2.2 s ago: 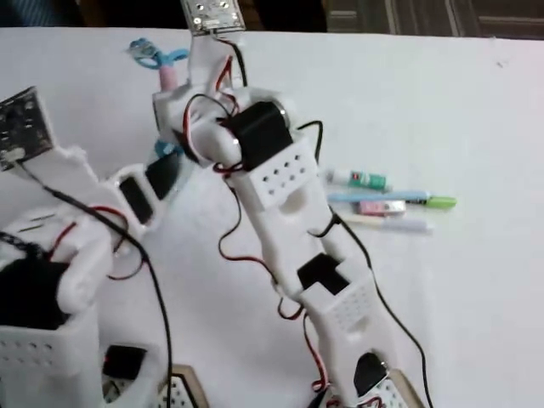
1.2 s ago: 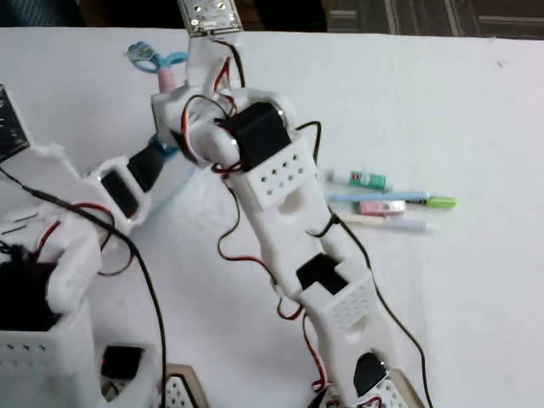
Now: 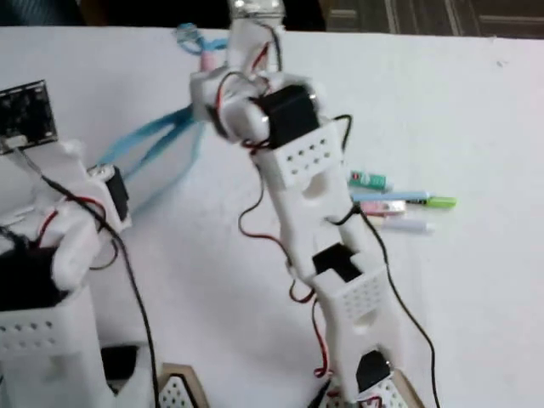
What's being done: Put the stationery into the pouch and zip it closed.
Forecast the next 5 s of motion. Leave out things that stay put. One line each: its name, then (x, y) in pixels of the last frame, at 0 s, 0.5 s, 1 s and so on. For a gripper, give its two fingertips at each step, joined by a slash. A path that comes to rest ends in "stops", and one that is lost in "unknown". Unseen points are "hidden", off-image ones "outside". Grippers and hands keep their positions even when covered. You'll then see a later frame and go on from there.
lavender and cream pen: (382, 223) (382, 223) (382, 223) (382, 223) (382, 223) (382, 223) (382, 223) (382, 223) (382, 223) hidden (190, 63)
pink eraser: (382, 207) (382, 207) (382, 207) (381, 209) (380, 211) (380, 212) (379, 212) (376, 219) (376, 219) hidden hidden
left gripper: (104, 172)/(110, 177) (92, 183)/(98, 187) (96, 168)/(102, 173) stops
right gripper: (207, 108)/(215, 105) (216, 108)/(226, 105) (250, 113)/(281, 101) (285, 158)/(306, 140) (321, 204)/(331, 178) (341, 228)/(346, 199) (339, 218)/(346, 195) (342, 228)/(347, 209) (343, 223)/(347, 212) (321, 167)/(329, 160) (245, 70)/(257, 65)

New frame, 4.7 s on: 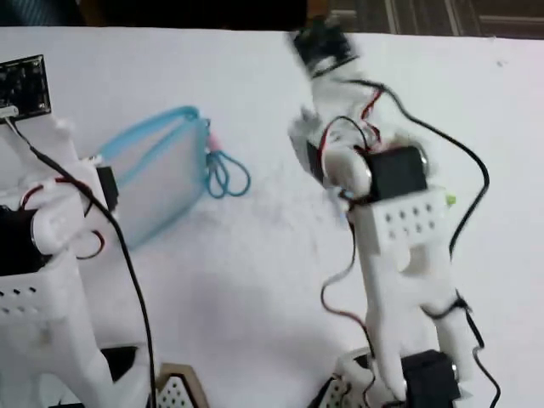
light blue pen: (375, 196) hidden hidden hidden (375, 196) (375, 196) (375, 196) hidden (296, 98) (220, 80) (163, 78)
right gripper: (312, 145)/(321, 139) (200, 20)/(213, 15) (213, 35)/(239, 29) (226, 50)/(265, 43) (254, 89)/(294, 78) (305, 165)/(328, 146) (337, 207)/(347, 188) (332, 189)/(339, 181) (293, 113)/(307, 107) (210, 47)/(228, 44) (155, 36)/(174, 34)

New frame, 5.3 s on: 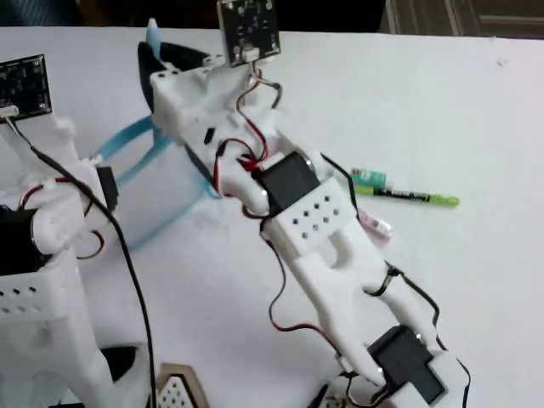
green and black marker: (406, 196) (406, 196) (406, 196) (406, 196) (407, 196) (408, 196) (365, 170) (256, 104) (183, 64) (161, 64) hidden
green and white glue stick: (360, 178) (360, 178) hidden (360, 175) (365, 162) (369, 149) (371, 141) stops
right gripper: (144, 43)/(162, 43) (157, 85)/(198, 71) (287, 69)/(327, 61) (388, 174)/(409, 156) (394, 183)/(409, 169) (399, 192)/(410, 182) (359, 170)/(368, 163) (248, 99)/(264, 97) (173, 56)/(192, 57) (151, 56)/(169, 57) (139, 97)/(180, 82)

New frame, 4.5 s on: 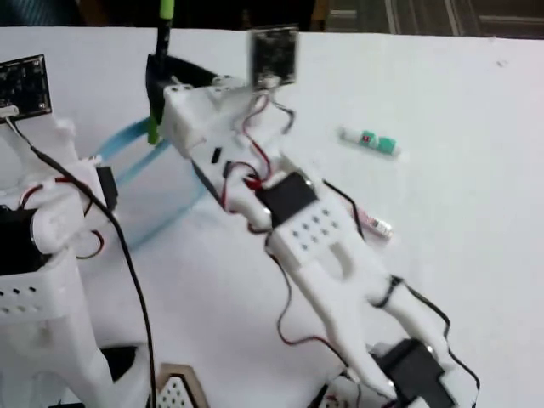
green and black marker: (161, 64) hidden (149, 201) stops
green and white glue stick: (371, 141) (371, 141) hidden (371, 141) (371, 141) (374, 144) hidden hidden (285, 88) (276, 136) (220, 122)
right gripper: (151, 56)/(169, 57) (139, 97)/(180, 82) (228, 86)/(272, 73) (321, 115)/(354, 98) (352, 156)/(372, 132) (357, 148)/(366, 132) (331, 115)/(343, 102) (283, 45)/(310, 39) (262, 63)/(302, 62) (254, 113)/(291, 112) (199, 99)/(233, 99)

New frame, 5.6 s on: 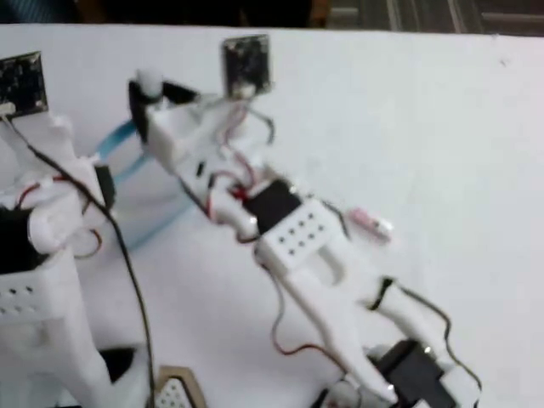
green and white glue stick: (153, 105) hidden (174, 190) (174, 190) (174, 190) (174, 190) (174, 190) (174, 190) (174, 190) hidden hidden
pink eraser: (371, 223) (371, 223) hidden (371, 223) hidden hidden hidden hidden (185, 87) (133, 92) hidden
right gripper: (133, 82)/(164, 82) (122, 122)/(175, 105) (258, 72)/(311, 66) (361, 205)/(387, 184) (355, 230)/(373, 209) (357, 226)/(366, 212) (344, 182)/(357, 172) (281, 135)/(300, 127) (186, 84)/(210, 78) (111, 82)/(138, 73) (130, 120)/(178, 110)

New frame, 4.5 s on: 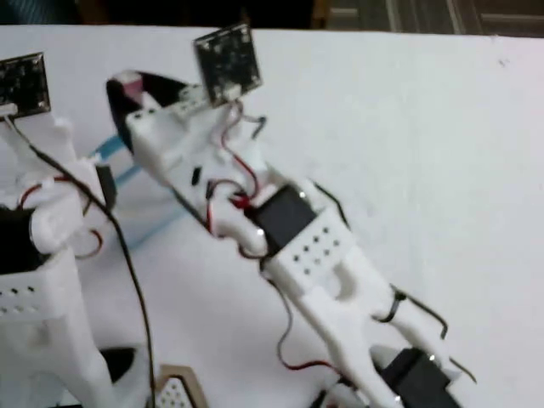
pink eraser: (133, 92) hidden (139, 212) stops
right gripper: (111, 82)/(138, 73) (130, 120)/(178, 110) (183, 138)/(233, 128) (227, 168)/(264, 153) (213, 177)/(240, 164) (214, 168)/(228, 162) (227, 144)/(238, 140) (242, 113)/(253, 109) (254, 77)/(266, 72) (269, 36)/(280, 31) (319, 7)/(334, 1)

